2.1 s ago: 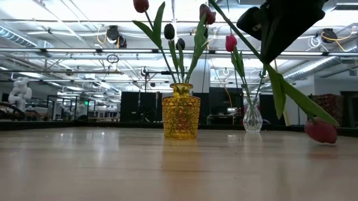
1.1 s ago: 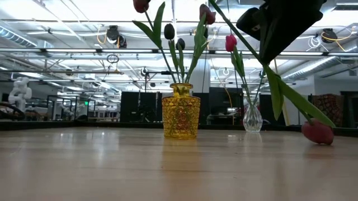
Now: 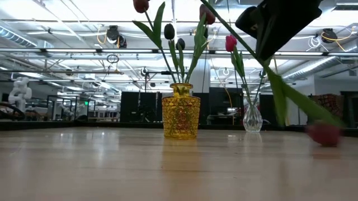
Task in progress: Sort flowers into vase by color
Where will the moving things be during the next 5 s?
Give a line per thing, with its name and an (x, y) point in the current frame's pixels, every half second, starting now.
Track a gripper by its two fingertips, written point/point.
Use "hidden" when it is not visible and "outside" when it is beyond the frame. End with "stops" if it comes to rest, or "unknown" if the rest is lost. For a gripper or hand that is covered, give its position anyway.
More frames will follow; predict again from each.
red tulip with green leaves: (276, 80) (252, 75) hidden hidden hidden hidden hidden hidden hidden hidden hidden
robot's right gripper: (261, 60)/(259, 60) (261, 24)/(256, 26) (304, 65)/(298, 66) outside outside outside outside outside outside outside outside

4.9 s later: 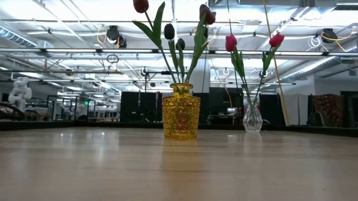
red tulip with green leaves: hidden hidden (152, 2) hidden hidden hidden hidden hidden (192, 3) (192, 4) (180, 9)

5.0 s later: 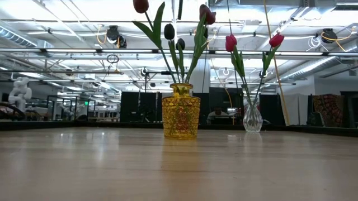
red tulip with green leaves: (180, 9) (187, 23) (186, 35) (186, 45) (184, 52) (184, 54) stops
red tulip with green leaves: (158, 44) (158, 44) (157, 45) (155, 46) (154, 48) (149, 46) (144, 44) (139, 42) stops
red tulip with green leaves: (197, 51) (197, 51) (195, 53) (192, 54) (188, 55) stops
robot's left gripper: outside outside outside outside (192, 21)/(192, 20) (186, 36)/(188, 33) (168, 16)/(168, 6) outside outside outside (86, 4)/(84, 1)
robot's right gripper: outside outside/(245, 7) (255, 3)/(250, 10) (255, 3)/(250, 10) (255, 3)/(249, 10) (255, 3)/(250, 10) (253, 1)/(248, 8) outside outside outside (293, 1)/(293, 1)

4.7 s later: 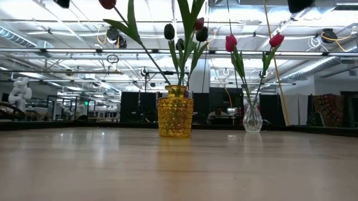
robot's left gripper: outside (87, 13)/(87, 13) (92, 38)/(92, 38) (93, 52)/(93, 51) (94, 53)/(93, 53) (98, 53)/(98, 53) (98, 51)/(98, 51) (99, 47)/(98, 47) (98, 51)/(98, 51) stops
robot's right gripper: outside (296, 11)/(296, 11) (295, 30)/(295, 30) (292, 50)/(292, 50) (294, 56)/(294, 56) (299, 45)/(299, 45) (301, 46)/(301, 46) (289, 50)/(289, 50) (288, 46)/(288, 46) (284, 51)/(284, 51) (283, 52)/(283, 52)

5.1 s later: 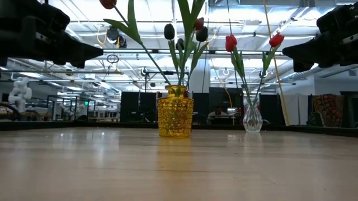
robot's left gripper: (102, 53)/(102, 53) (98, 59)/(98, 59) (92, 54)/(92, 54) (90, 50)/(90, 50) (84, 46)/(84, 46) stops

